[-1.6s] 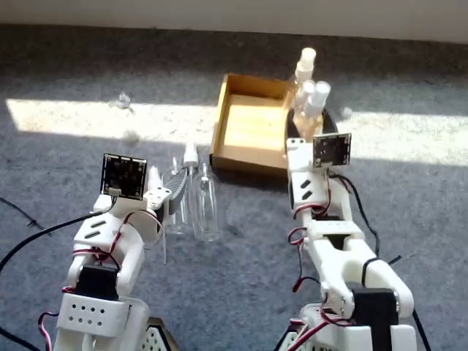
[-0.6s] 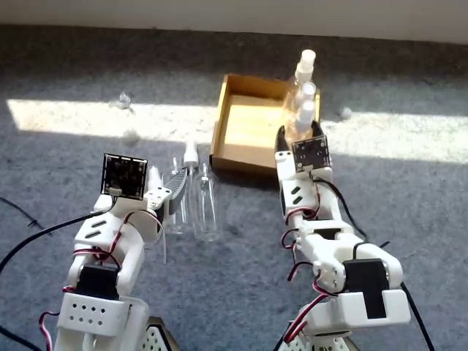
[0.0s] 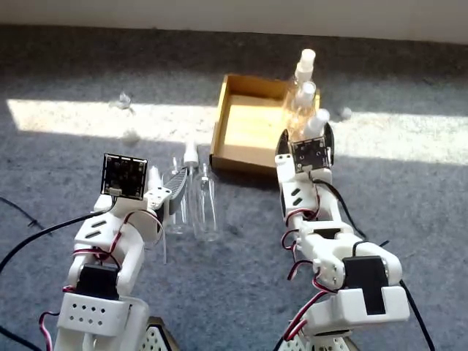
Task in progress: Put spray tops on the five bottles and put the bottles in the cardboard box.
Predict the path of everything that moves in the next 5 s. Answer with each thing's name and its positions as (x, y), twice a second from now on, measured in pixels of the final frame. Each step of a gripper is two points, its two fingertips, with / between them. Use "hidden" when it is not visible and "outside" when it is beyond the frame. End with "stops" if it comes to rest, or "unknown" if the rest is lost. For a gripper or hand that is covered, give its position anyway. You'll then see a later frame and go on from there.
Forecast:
clear plastic bottle: (298, 148) (295, 146) (293, 145) (278, 149) stops
white spray top: (306, 135) (312, 133) (317, 132) hidden (329, 156) stops
left gripper: (132, 174)/(187, 167) (132, 174)/(187, 167) (132, 174)/(187, 167) (132, 174)/(187, 167) (132, 174)/(187, 167) (137, 172)/(190, 170) (179, 162)/(223, 174) (137, 165)/(179, 175) (92, 187)/(135, 190) (93, 213)/(133, 218) (94, 218)/(133, 223)
right gripper: (286, 129)/(328, 122) (290, 127)/(341, 121) (295, 124)/(355, 119) (296, 122)/(357, 118) (295, 128)/(355, 123) (326, 178)/(368, 186) (351, 215)/(384, 229) (332, 203)/(365, 211) (298, 178)/(321, 169) (274, 164)/(277, 135) (266, 163)/(264, 135)

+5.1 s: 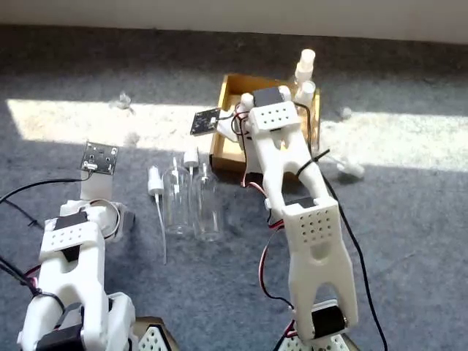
right gripper: (265, 164)/(263, 137) (266, 159)/(266, 135) (267, 154)/(268, 134) (265, 149)/(268, 130) (254, 150)/(257, 123) (257, 156)/(259, 128) (260, 159)/(262, 132) (261, 158)/(263, 137) (262, 152)/(264, 132) (262, 150)/(265, 125) (259, 157)/(262, 130)

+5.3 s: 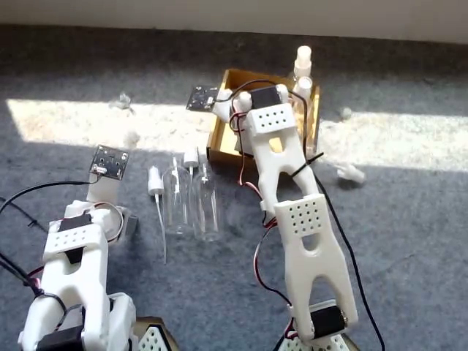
clear plastic bottle: (280, 148) (281, 147) (285, 137) hidden hidden hidden hidden (388, 252) (388, 252) hidden hidden
white spray top: (330, 162) (330, 163) (337, 167) (331, 174) (322, 182) (313, 189) stops
clear plastic bottle: (298, 121) (298, 121) (298, 121) (291, 124) (281, 128) (271, 132) (269, 135) stops
white spray top: (301, 105) (301, 105) (302, 105) (303, 114) (303, 125) (304, 135) (306, 139) stops
left gripper: (97, 218)/(135, 226) (97, 218)/(135, 226) (97, 218)/(135, 226) (97, 218)/(135, 226) (97, 218)/(135, 226) (97, 218)/(135, 226) (97, 218)/(135, 226) (97, 218)/(135, 226) (97, 218)/(135, 226) (130, 167)/(171, 178) (147, 128)/(191, 138)
right gripper: (259, 159)/(261, 133) (259, 156)/(262, 133) (265, 144)/(272, 123) (298, 163)/(310, 151) (337, 191)/(355, 190) (377, 218)/(400, 229) (390, 218)/(420, 235) (398, 218)/(430, 236) (393, 199)/(429, 214) (391, 170)/(430, 182) (373, 143)/(412, 147)

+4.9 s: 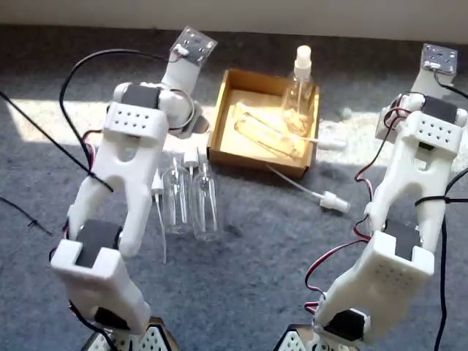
clear plastic bottle: (268, 135) (268, 135) (268, 135) (268, 135) (273, 135) (280, 132) (305, 128) (396, 145) (382, 187) (373, 195) (367, 200)
white spray top: (306, 140) (306, 140) (306, 140) (307, 140) (300, 153) (296, 160) (313, 168) (366, 224) (366, 229) stops
left gripper: (162, 117)/(206, 129) (88, 170)/(128, 174) (94, 192)/(132, 195) stops
right gripper: (391, 146)/(431, 156) (301, 128)/(335, 113) (251, 142)/(281, 120) (254, 146)/(279, 124) (260, 145)/(281, 126) (266, 136)/(287, 121) (290, 129)/(313, 116) (381, 137)/(406, 133) (366, 189)/(395, 189) (370, 161)/(406, 165) (385, 161)/(416, 148)

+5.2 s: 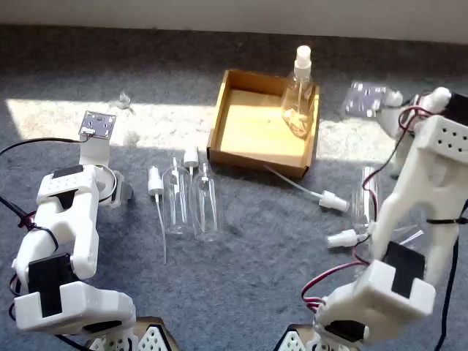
white spray top: (311, 191) (311, 191) (307, 190) (304, 189) (301, 188) stops
clear plastic bottle: (367, 200) (367, 200) (371, 206) hidden hidden hidden (412, 190) (413, 185) (406, 185) (401, 184) (397, 183)
white spray top: (366, 233) (366, 233) (357, 237) (356, 239) (355, 241) stops
right gripper: (397, 178)/(420, 146) (366, 180)/(395, 208) (348, 184)/(384, 208) (362, 187)/(399, 205) (376, 190)/(414, 202) (385, 193)/(424, 198) (392, 190)/(427, 193) (396, 181)/(429, 187) (388, 173)/(425, 180) (385, 175)/(418, 182) (382, 177)/(411, 184)

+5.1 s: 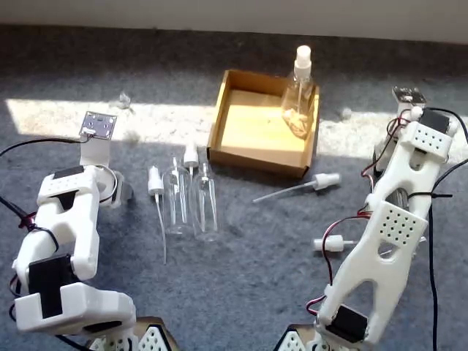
white spray top: (300, 187) (300, 187) (300, 187) (300, 187) (300, 187) (288, 195) (269, 209) (250, 225) (245, 237) (250, 234) hidden
clear plastic bottle: (206, 204) (207, 204) (211, 204) (215, 205) stops
left gripper: (94, 192)/(132, 195) (105, 190)/(142, 195) (147, 170)/(185, 181) (214, 162)/(247, 182) (242, 183)/(269, 205) (241, 197)/(262, 217) (231, 207)/(245, 224) (220, 217)/(228, 235) (228, 217)/(238, 242) (257, 215)/(269, 236) (263, 220)/(273, 237)
right gripper: (381, 178)/(409, 184) (399, 153)/(426, 160) (408, 149)/(434, 155) (405, 193)/(432, 197) (404, 217)/(431, 220) (404, 218)/(431, 222) (404, 218)/(430, 222) (404, 219)/(430, 222) (398, 219)/(424, 222) (390, 220)/(416, 222) (390, 220)/(416, 222)

